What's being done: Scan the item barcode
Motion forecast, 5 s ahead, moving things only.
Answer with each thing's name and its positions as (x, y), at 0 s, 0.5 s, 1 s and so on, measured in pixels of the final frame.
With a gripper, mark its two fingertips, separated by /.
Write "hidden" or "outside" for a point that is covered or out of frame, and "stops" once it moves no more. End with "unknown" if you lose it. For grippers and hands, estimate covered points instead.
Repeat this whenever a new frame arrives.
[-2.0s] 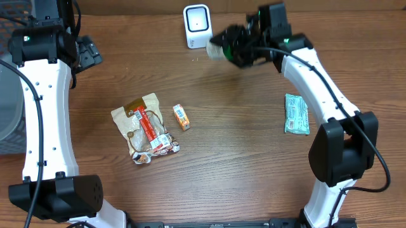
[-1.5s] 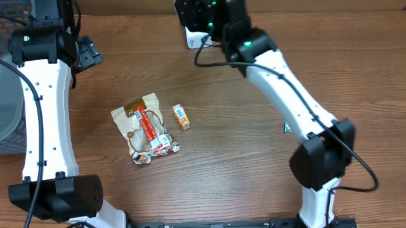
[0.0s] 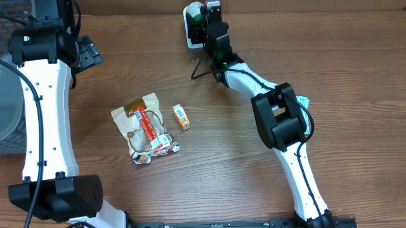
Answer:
green-lidded jar: (195, 12) hidden hidden (266, 107) (272, 109) (274, 111) (278, 113) (284, 114) (287, 114) stops
teal packet: (296, 114) (296, 114) (296, 114) (296, 114) (296, 114) (296, 114) (300, 114) (304, 114) stops
robot's right gripper: (190, 15)/(207, 13) (191, 9)/(208, 7) (224, 19)/(245, 20) (253, 97)/(272, 99) (264, 110)/(282, 114) (264, 112)/(282, 116) (264, 111)/(289, 117) (280, 106)/(306, 114) (256, 73)/(272, 79) (182, 97)/(183, 97) (171, 119)/(171, 119)

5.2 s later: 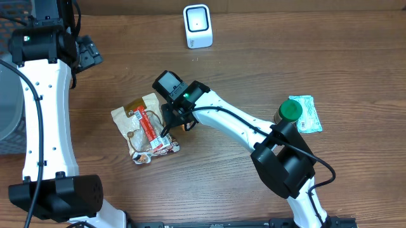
small orange pack: (181, 117) (190, 115) (192, 114) hidden hidden hidden (204, 94) (204, 92) (203, 91) (197, 72) (193, 51)
robot's right gripper: (176, 118)/(177, 118) (192, 114)/(196, 113) (176, 115)/(201, 108) (183, 114)/(192, 111) (184, 115)/(193, 112) (191, 115)/(191, 115) (194, 104)/(194, 104) (203, 88)/(203, 88) (202, 89)/(202, 89) (197, 82)/(197, 82) (197, 19)/(197, 19)

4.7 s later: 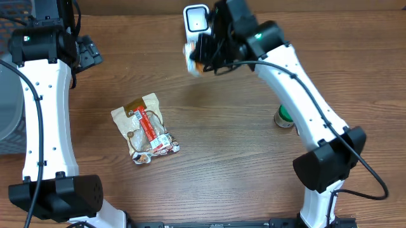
small orange pack: (193, 59) (192, 45) (191, 32) (190, 18) (193, 17) (195, 26) (229, 54) (262, 94) (262, 103) stops
robot's right gripper: (193, 57)/(193, 57) outside (190, 10)/(190, 10) (193, 17)/(193, 17) (196, 15)/(196, 15) (197, 25)/(197, 25) (229, 46)/(229, 47) (267, 89)/(270, 89) (273, 99)/(285, 99) (272, 102)/(301, 104) (270, 103)/(308, 105)

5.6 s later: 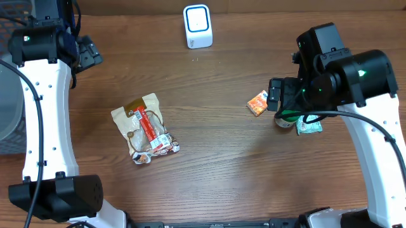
robot's right gripper: (270, 103)/(308, 105) (270, 103)/(308, 105) (270, 103)/(308, 105) (270, 103)/(308, 105) (266, 89)/(303, 92) (275, 97)/(275, 97) (207, 101)/(212, 101) (186, 117)/(195, 116) (182, 115)/(194, 113) (154, 125)/(161, 121) (149, 140)/(156, 135)

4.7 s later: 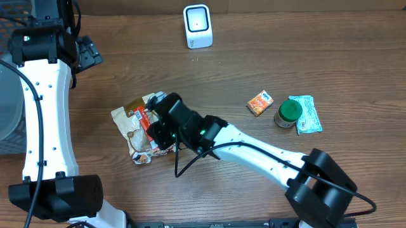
red stick sachet: (147, 128) (147, 128) (147, 128) (146, 128) (153, 118) (164, 114) (170, 121) (171, 123) (174, 120) (185, 113) (190, 102)
robot's right gripper: (149, 133)/(156, 129) (151, 143)/(158, 138) (150, 140)/(157, 134) (153, 141)/(159, 137) (160, 139)/(160, 139) (175, 126)/(175, 126) (181, 134)/(181, 134) (183, 135)/(183, 135) (186, 131)/(186, 131) (197, 126)/(197, 126) (202, 120)/(202, 120)

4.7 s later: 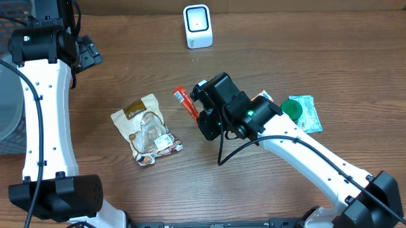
red stick sachet: (191, 108) (190, 97) (195, 65) (205, 18) (207, 13) (209, 17) (213, 28) (214, 29) (215, 25) (234, 13) (250, 83)
robot's right gripper: (201, 122)/(201, 122) (204, 118)/(204, 118) (209, 100)/(209, 100) (224, 48)/(224, 48) (216, 20)/(216, 20) (221, 27)/(221, 27) (222, 38)/(222, 38) (223, 38)/(223, 38) (223, 36)/(223, 36) (250, 50)/(250, 50) (259, 114)/(259, 114)

